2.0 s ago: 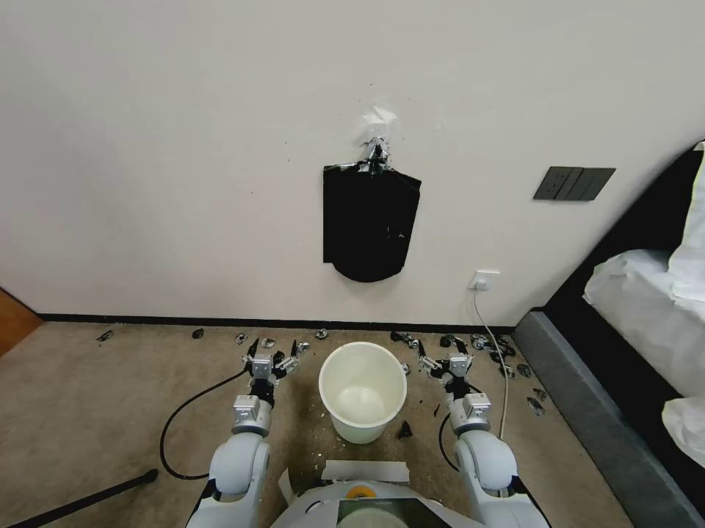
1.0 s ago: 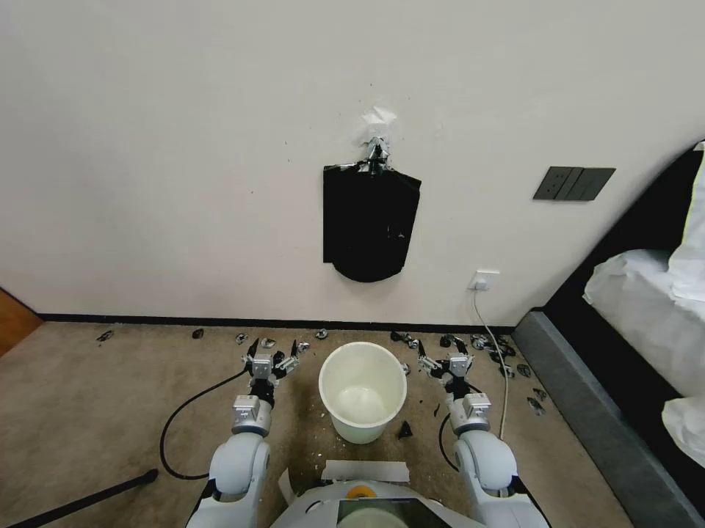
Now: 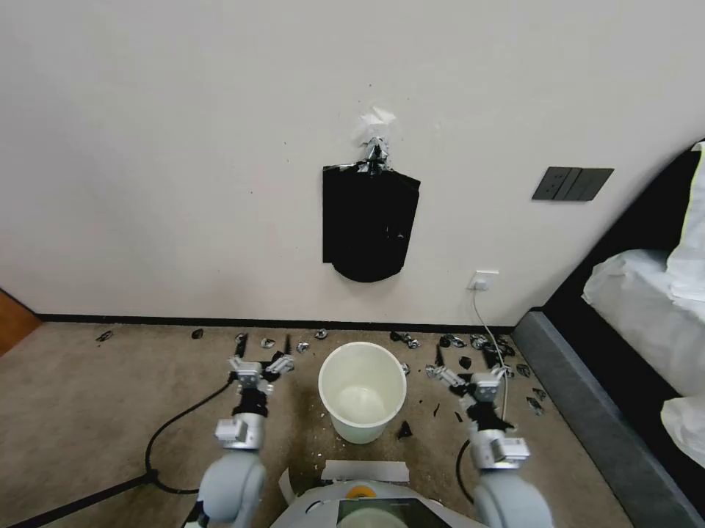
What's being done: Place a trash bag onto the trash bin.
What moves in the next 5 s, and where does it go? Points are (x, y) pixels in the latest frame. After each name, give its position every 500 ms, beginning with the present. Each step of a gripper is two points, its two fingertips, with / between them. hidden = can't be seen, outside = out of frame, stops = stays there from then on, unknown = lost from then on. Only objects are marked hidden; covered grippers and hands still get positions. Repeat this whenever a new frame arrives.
robot's left gripper: (248, 337)/(288, 336) (252, 340)/(293, 342) (249, 348)/(292, 350) (238, 352)/(282, 352) (226, 348)/(271, 349) (218, 349)/(264, 349) (212, 351)/(259, 350) (216, 355)/(263, 355) stops
robot's right gripper: (482, 342)/(439, 343) (473, 347)/(431, 349) (430, 271)/(399, 273) (395, 205)/(370, 195) (382, 176)/(359, 161) (378, 166)/(356, 151) (378, 163)/(363, 142) (371, 161)/(362, 147) (373, 153)/(371, 151) (368, 154)/(368, 154) (357, 189)/(357, 189)

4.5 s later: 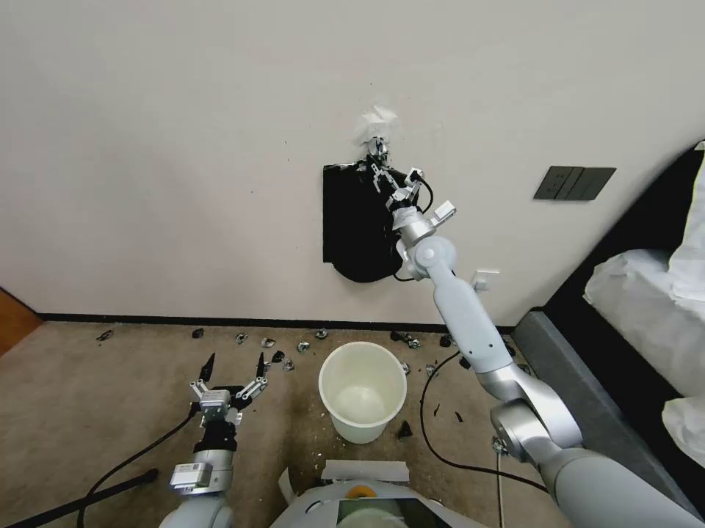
robot's left gripper: (216, 356)/(262, 355) (218, 355)/(265, 353) (226, 353)/(271, 351) (232, 351)/(277, 349) (235, 345)/(280, 345) (245, 283)/(291, 294) (272, 220)/(315, 239) (317, 212)/(354, 239) (326, 214)/(354, 234) (336, 220)/(345, 225) (332, 216)/(333, 216)
robot's right gripper: (368, 154)/(368, 154) (357, 189)/(357, 189) (348, 225)/(348, 225) (345, 271)/(345, 271) (346, 294)/(346, 294) (344, 306)/(344, 306) (323, 311)/(323, 311) (327, 306)/(327, 306) (328, 303)/(328, 303) (331, 301)/(331, 302) (341, 292)/(340, 293)

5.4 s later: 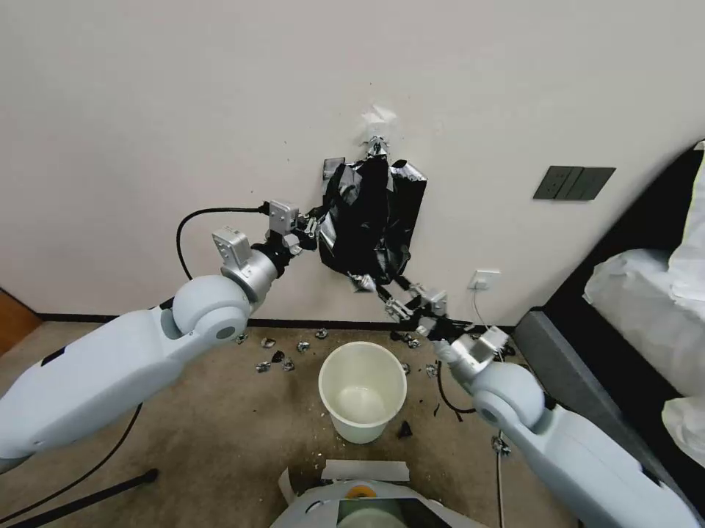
black trash bag: (366, 223) (365, 224) (365, 224) (363, 225) (362, 227) (361, 228) (363, 228) (365, 229) (364, 281) (360, 316) (358, 336)
robot's left gripper: (329, 207)/(329, 207) (329, 210)/(329, 210) (331, 212)/(331, 212) (336, 216)/(336, 216) (341, 212)/(341, 212) (341, 210)/(341, 210) (328, 217)/(328, 217) (317, 231)/(317, 231) (319, 266)/(320, 266) (322, 275)/(322, 275) (331, 299)/(331, 299)
robot's right gripper: (394, 273)/(375, 283) (421, 223)/(378, 255) (392, 213)/(360, 255) (388, 223)/(365, 263) (396, 231)/(384, 256) (401, 246)/(399, 249) (389, 235)/(389, 235) (387, 224)/(387, 224) (374, 266)/(374, 266) (379, 276)/(379, 276) (388, 296)/(388, 296)

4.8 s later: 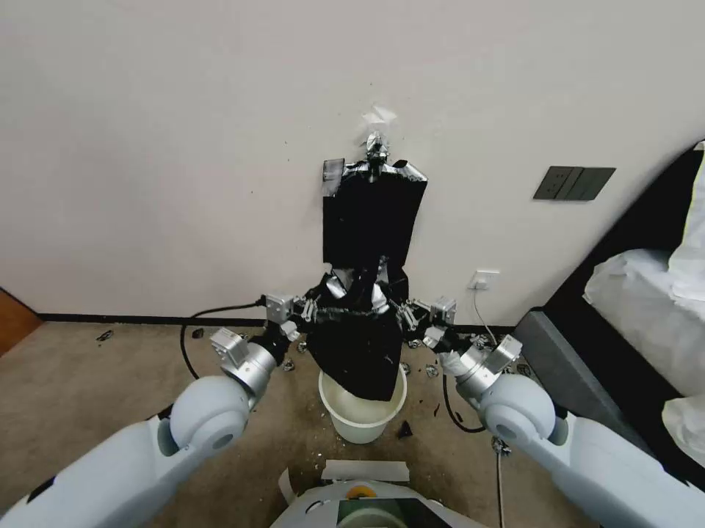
black trash bag: (357, 330) (360, 345) (364, 359) (367, 372) (367, 379) (367, 390) (366, 400) stops
robot's left gripper: (325, 288)/(326, 288) (334, 319)/(334, 319) (327, 343)/(328, 343) (333, 369)/(333, 369) (329, 389)/(329, 389) (321, 406)/(322, 406) (318, 418)/(319, 418) (315, 408)/(315, 408) (310, 400)/(310, 400) (304, 402)/(311, 402) (290, 403)/(317, 404)
robot's right gripper: (382, 290)/(382, 290) (391, 311)/(390, 311) (392, 343)/(392, 343) (402, 368)/(402, 368) (411, 396)/(410, 396) (411, 411)/(411, 411) (409, 421)/(409, 421) (409, 416)/(409, 416) (411, 411)/(411, 411) (417, 415)/(410, 415) (432, 420)/(405, 422)

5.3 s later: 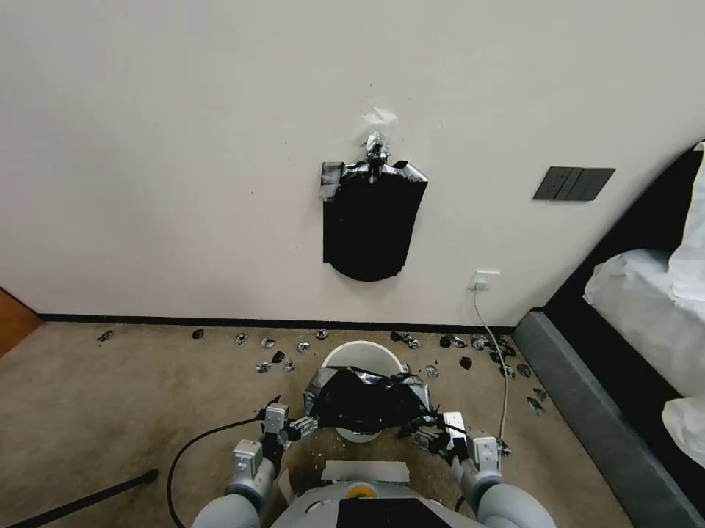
black trash bag: (366, 399) (367, 400) (367, 400) (367, 400) (367, 400) (367, 400) (362, 395) (357, 389) (352, 384) (357, 381) (351, 388)
white trash bin: (362, 391) (362, 391) (362, 391) (362, 391) (362, 391) (362, 391) (362, 383) (362, 375) (362, 367) (373, 370) (370, 381)
robot's left gripper: (280, 399)/(317, 403) (268, 371)/(307, 375) (254, 346)/(295, 349) (240, 348)/(284, 355) (227, 359)/(272, 363) (225, 357)/(270, 359) (226, 356)/(271, 357) (230, 350)/(274, 351) (231, 344)/(275, 345) stops
robot's right gripper: (447, 419)/(410, 421) (449, 372)/(411, 378) (410, 333)/(383, 349) (376, 335)/(360, 358) (364, 342)/(353, 362) (360, 347)/(356, 355) (359, 349)/(358, 350) (376, 336)/(376, 336) (395, 342)/(394, 342) (410, 354)/(409, 353) (404, 366)/(403, 366)

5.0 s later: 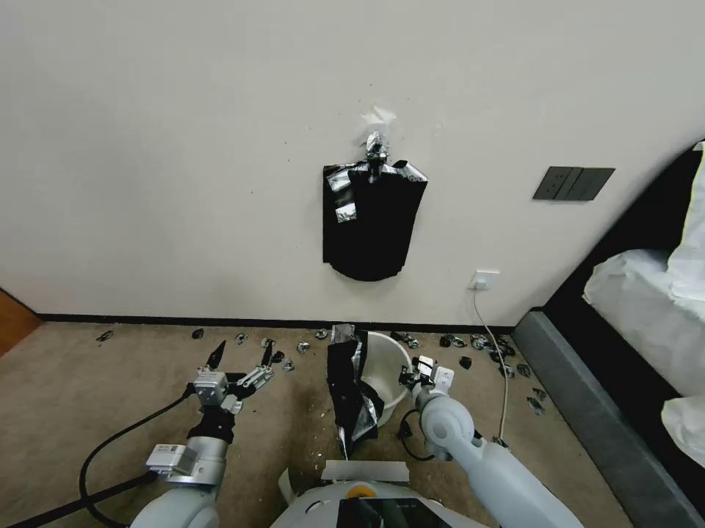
black trash bag: (351, 388) (352, 388) (352, 386) (352, 386) (353, 386) (354, 384) (355, 382) (356, 381) (356, 380) stops
robot's left gripper: (227, 344)/(271, 344) (233, 344)/(277, 345) (236, 345)/(279, 346) (238, 345)/(282, 345) (240, 344)/(284, 345) (253, 350)/(295, 352) (285, 361)/(321, 366) (312, 356)/(345, 358) (316, 362)/(343, 361) (330, 367)/(343, 367) (335, 368)/(337, 368)
robot's right gripper: (404, 366)/(403, 366) (409, 370)/(399, 367) (430, 338)/(400, 339) (382, 349)/(349, 355) (371, 360)/(352, 363) (363, 359)/(362, 359) (366, 353)/(366, 353) (369, 353)/(369, 353) (371, 353)/(371, 353) stops

